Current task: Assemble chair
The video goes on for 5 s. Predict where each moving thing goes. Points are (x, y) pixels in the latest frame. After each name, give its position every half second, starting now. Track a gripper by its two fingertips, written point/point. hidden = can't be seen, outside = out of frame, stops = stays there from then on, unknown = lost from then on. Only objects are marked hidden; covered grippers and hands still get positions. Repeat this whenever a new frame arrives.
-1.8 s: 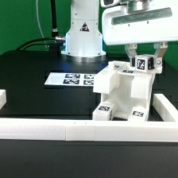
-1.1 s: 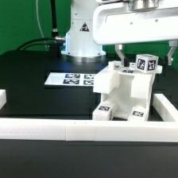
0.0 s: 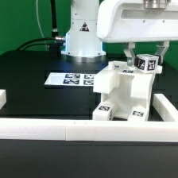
gripper: (136, 65)/(153, 64) (138, 65)/(151, 65) (140, 65)/(154, 66) (143, 69)/(155, 70) (135, 68)/(165, 70) (132, 69)/(165, 67) (132, 70)/(161, 67) (135, 70)/(154, 67) (140, 69)/(150, 68) (138, 69)/(152, 69) (138, 69)/(152, 70)

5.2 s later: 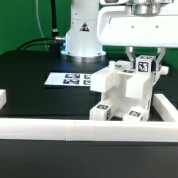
white cube nut with markers: (145, 65) (146, 65) (146, 65) (146, 65) (146, 65) (145, 65) (143, 66) (142, 66) (143, 66) stops
gripper: (139, 69)/(152, 70) (131, 69)/(161, 70) (130, 69)/(162, 67) (131, 68)/(155, 66) (133, 68)/(152, 66) (137, 68)/(148, 67) (135, 68)/(149, 68) (136, 68)/(149, 69) (131, 68)/(155, 70) (127, 69)/(161, 68) (127, 69)/(156, 68)

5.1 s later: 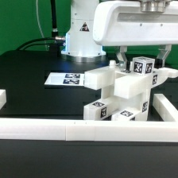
white chair assembly: (128, 90) (129, 90) (130, 91) (131, 91) (132, 91) (132, 91) (132, 91) (133, 91) (134, 92) (135, 92) (140, 91)
gripper: (128, 69)/(155, 68) (136, 69)/(147, 68) (136, 69)/(150, 70) (139, 69)/(151, 70) (135, 69)/(156, 70) (127, 70)/(162, 70) (128, 70)/(158, 68) (132, 69)/(151, 68) (136, 70)/(151, 70) (138, 71)/(152, 72) (134, 68)/(155, 70)

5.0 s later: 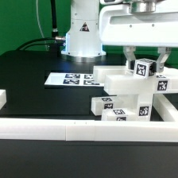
white chair assembly: (140, 91) (139, 91) (139, 91) (140, 92) (142, 93) (146, 94) (150, 95) (156, 98) (156, 98) (155, 98) (157, 94)
white cube nut with markers: (145, 68) (145, 68) (145, 68) (146, 69) (145, 69) (143, 70) (156, 72) (176, 81) (176, 81) (176, 80) (176, 74)
gripper: (134, 68)/(155, 70) (128, 69)/(163, 68) (128, 70)/(156, 68) (136, 70)/(147, 69) (134, 70)/(149, 70) (137, 70)/(152, 70) (132, 60)/(167, 60) (133, 47)/(167, 46) (125, 48)/(158, 48) (116, 56)/(147, 56) (103, 57)/(134, 58)

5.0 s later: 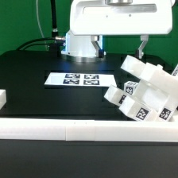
white chair assembly: (157, 94) (155, 93) (152, 91) (148, 88) (150, 89) (152, 92) (151, 92) (150, 92) (150, 92) (149, 92) (147, 91)
white cube nut with markers: (176, 74) (175, 71) (166, 65) (153, 56) (157, 56) (164, 59) (167, 66) (169, 72) (170, 76) (170, 76) (164, 74)
gripper: (103, 57)/(134, 58) (102, 58)/(133, 58) (90, 62)/(121, 63) (81, 67)/(112, 69) (85, 65)/(118, 66) (92, 68)/(125, 69) (96, 76)/(128, 77) (100, 59)/(133, 59) (101, 54)/(135, 54) (104, 53)/(140, 53) (90, 64)/(125, 65)

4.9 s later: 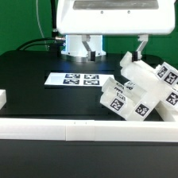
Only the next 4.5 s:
white chair assembly: (149, 91) (140, 91) (134, 91) stops
white cube nut with markers: (168, 75) (147, 71) (134, 68) stops
gripper: (92, 62)/(128, 63) (83, 68)/(118, 69) (73, 73)/(107, 74) (74, 62)/(108, 63) (81, 37)/(115, 37) (90, 40)/(124, 39) (112, 42)/(142, 40) (115, 53)/(143, 51) (119, 60)/(146, 59) (122, 76)/(146, 75)

